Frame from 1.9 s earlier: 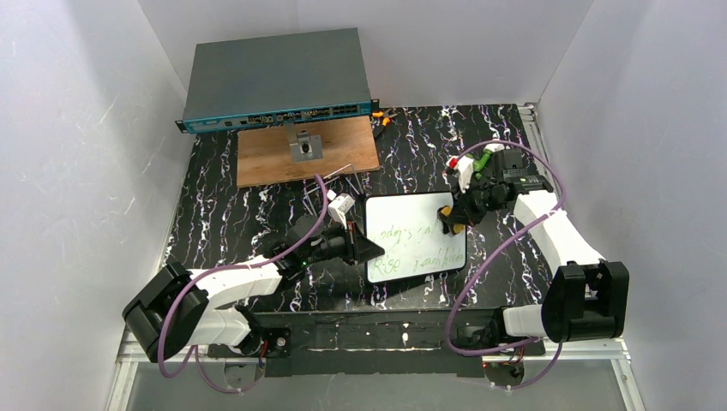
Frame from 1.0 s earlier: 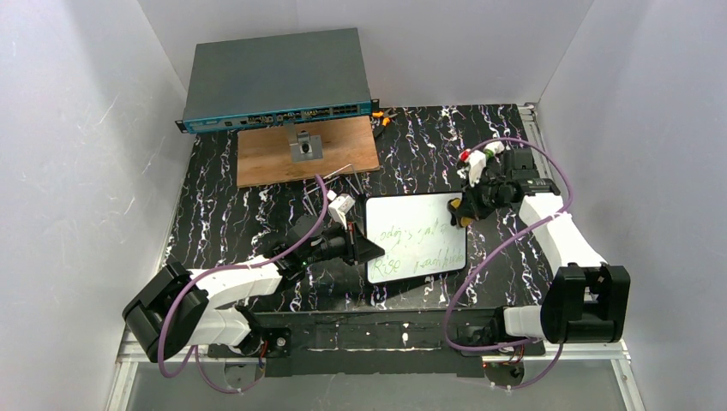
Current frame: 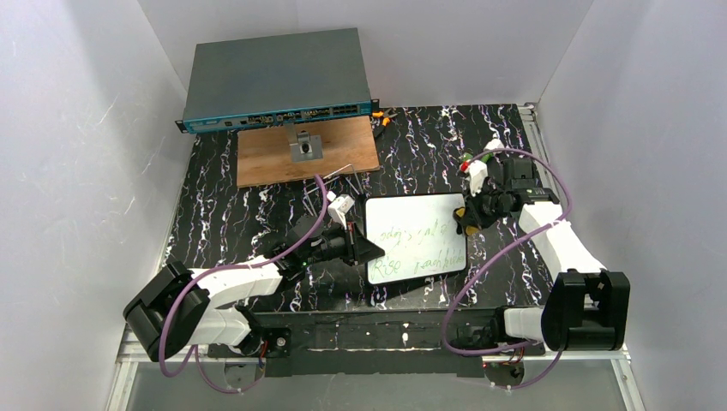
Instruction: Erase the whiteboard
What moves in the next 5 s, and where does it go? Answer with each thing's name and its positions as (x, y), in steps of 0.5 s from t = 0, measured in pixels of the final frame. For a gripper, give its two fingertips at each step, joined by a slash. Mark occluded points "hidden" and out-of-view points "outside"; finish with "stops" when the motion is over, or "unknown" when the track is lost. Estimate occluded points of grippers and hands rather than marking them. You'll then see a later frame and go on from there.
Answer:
yellow and black eraser: (465, 221) (462, 210) (460, 218) (456, 213) (465, 208) (459, 215) (466, 206) (468, 207) (473, 203) (472, 208) (474, 223)
robot's right gripper: (463, 220)/(463, 220) (458, 207)/(458, 207) (463, 214)/(463, 214) (454, 208)/(454, 208) (462, 212)/(462, 212) (458, 209)/(458, 209) (468, 211)/(468, 211) (470, 190)/(470, 190) (472, 204)/(472, 204) (469, 211)/(469, 211) (473, 217)/(473, 217)

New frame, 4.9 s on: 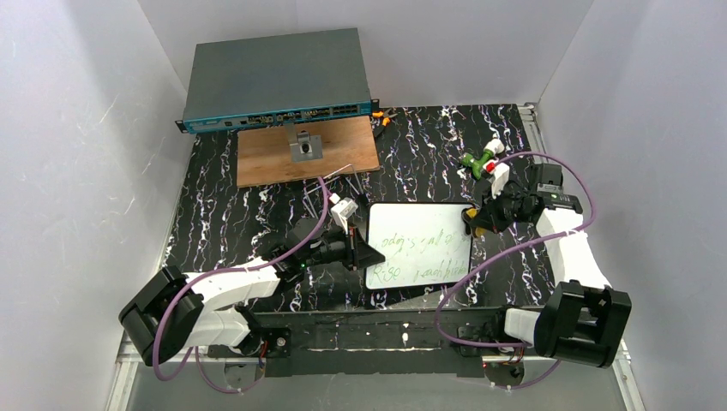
yellow and black eraser: (474, 221) (474, 229) (475, 212) (471, 229) (460, 235) (471, 232) (472, 226) (458, 215) (434, 233) (417, 240) (404, 241)
robot's right gripper: (472, 221)/(472, 221) (471, 227)/(471, 227) (474, 208)/(474, 208) (469, 231)/(469, 231) (458, 231)/(458, 231) (473, 222)/(473, 222) (469, 234)/(469, 234) (450, 215)/(450, 215) (428, 238)/(428, 238) (412, 239)/(412, 239) (398, 233)/(398, 233)

